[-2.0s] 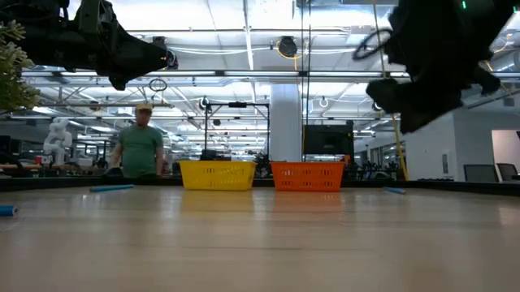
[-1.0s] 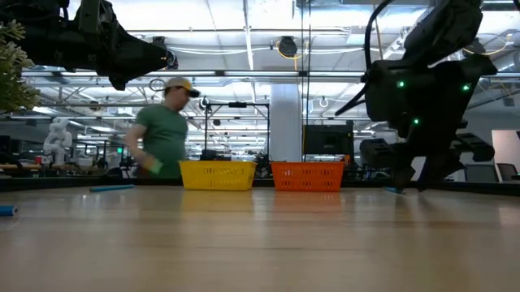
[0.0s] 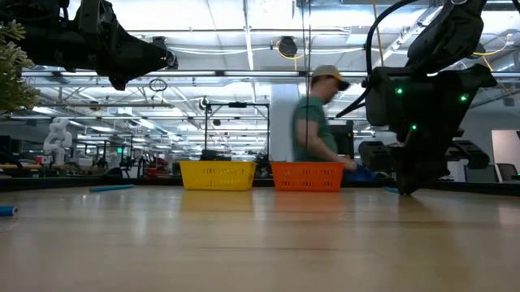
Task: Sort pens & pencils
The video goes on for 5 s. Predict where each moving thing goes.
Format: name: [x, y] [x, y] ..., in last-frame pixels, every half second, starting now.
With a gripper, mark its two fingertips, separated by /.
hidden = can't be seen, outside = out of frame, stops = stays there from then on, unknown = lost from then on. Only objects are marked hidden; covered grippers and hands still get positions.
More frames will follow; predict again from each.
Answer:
blue pencil: [395, 191] [392, 190] [388, 190] [387, 183] [379, 162] [339, 110] [302, 59] [275, 29] [303, 103] [320, 147] [319, 157]
robot's left gripper: [168, 62]/[167, 53] [168, 62]/[167, 53] [168, 62]/[167, 53] [168, 62]/[167, 53] [168, 63]/[167, 53] [168, 54]/[167, 43] [182, 46]/[178, 34] [187, 41]/[182, 29] [187, 42]/[182, 30] [187, 44]/[183, 32] [188, 47]/[185, 36]
robot's right gripper: [409, 188]/[413, 188] [402, 189]/[415, 189] [412, 191]/[416, 191] [423, 195]/[423, 195] [408, 158]/[408, 158] [366, 111]/[366, 111] [305, 46]/[305, 46] [307, 42]/[307, 42] [343, 105]/[343, 105] [359, 135]/[359, 135] [344, 148]/[344, 148]

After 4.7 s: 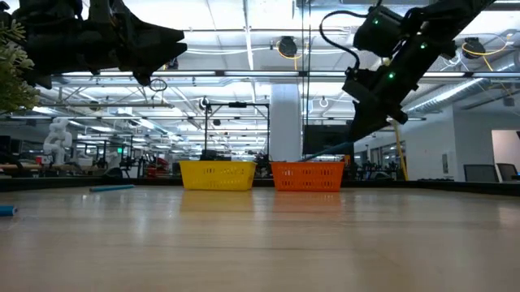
robot's left gripper: [187, 45]/[184, 34] [188, 48]/[185, 37] [188, 49]/[185, 39] [180, 57]/[178, 46] [173, 69]/[173, 60] [173, 68]/[173, 59] [149, 130]/[159, 128] [125, 169]/[136, 171] [130, 178]/[142, 179] [130, 187]/[142, 188] [128, 190]/[135, 192]
robot's right gripper: [354, 140]/[354, 140] [341, 148]/[341, 148] [336, 142]/[344, 144] [317, 72]/[320, 81] [335, 68]/[336, 78] stops

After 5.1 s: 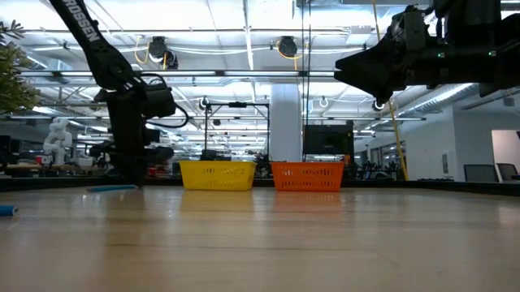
blue pencil: [113, 188] [101, 189] [113, 186] [149, 186] [179, 189] [185, 189] [186, 189] [186, 189] [186, 189] [178, 189] [177, 189]
robot's left gripper: [129, 191]/[134, 192] [116, 187]/[121, 188] [123, 186]/[127, 186] [124, 189]/[129, 190] [128, 187]/[131, 188] [150, 176]/[149, 178] [163, 183]/[161, 185] [177, 172]/[176, 174] [171, 188]/[171, 188] [150, 190]/[150, 190] [135, 183]/[133, 184]

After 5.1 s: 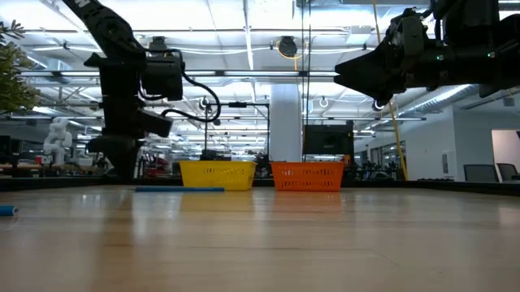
blue pencil: [177, 189] [177, 189] [177, 189] [177, 189] [177, 189] [178, 188] [173, 184] [161, 186] [165, 178] [183, 159] [196, 96]
robot's left gripper: [129, 180]/[127, 182] [130, 181]/[129, 182] [131, 181]/[131, 182] [127, 185]/[125, 186] [130, 193]/[128, 194] [132, 195]/[130, 196] [129, 194]/[129, 194] [105, 186]/[105, 186] [99, 186]/[99, 186] [131, 165]/[131, 165] [177, 88]/[177, 88]

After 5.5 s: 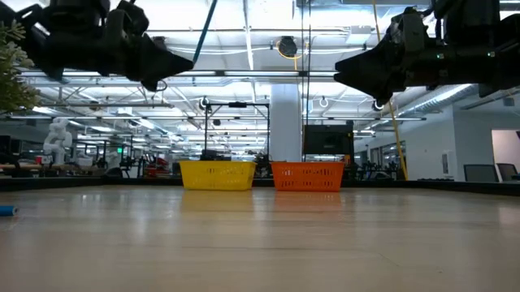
blue pencil: [207, 22] [223, 32] [257, 34] [278, 40] [288, 44] [277, 40] [283, 45] [306, 70] [315, 91] [314, 111] [310, 136]
robot's left gripper: [193, 64]/[193, 64] [202, 75]/[202, 75] [241, 84]/[241, 84] [245, 78]/[245, 78] [267, 88]/[267, 88] [255, 84]/[255, 84] [255, 85]/[255, 85] [218, 80]/[218, 73] [180, 68]/[178, 61] [180, 59]/[178, 52] [180, 62]/[178, 56]
robot's right gripper: [336, 67]/[335, 78] [332, 69]/[332, 79] [279, 76]/[281, 83] [275, 39]/[276, 56] [273, 32]/[274, 54] [275, 33]/[275, 44] [275, 39]/[275, 40] [289, 60]/[289, 60] [319, 90]/[320, 90] [312, 107]/[313, 107] [309, 142]/[309, 142]

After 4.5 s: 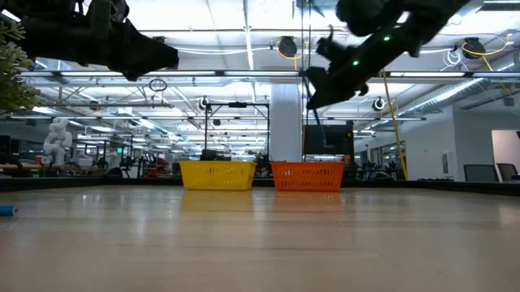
blue pencil: [314, 111] [310, 136] [312, 140] hidden hidden hidden hidden hidden hidden hidden hidden
robot's right gripper: [312, 107]/[313, 107] [309, 142]/[309, 142] [318, 149]/[321, 147] [316, 127]/[323, 125] [335, 65]/[334, 77] [350, 55]/[346, 68] [334, 69]/[329, 83] outside outside stops

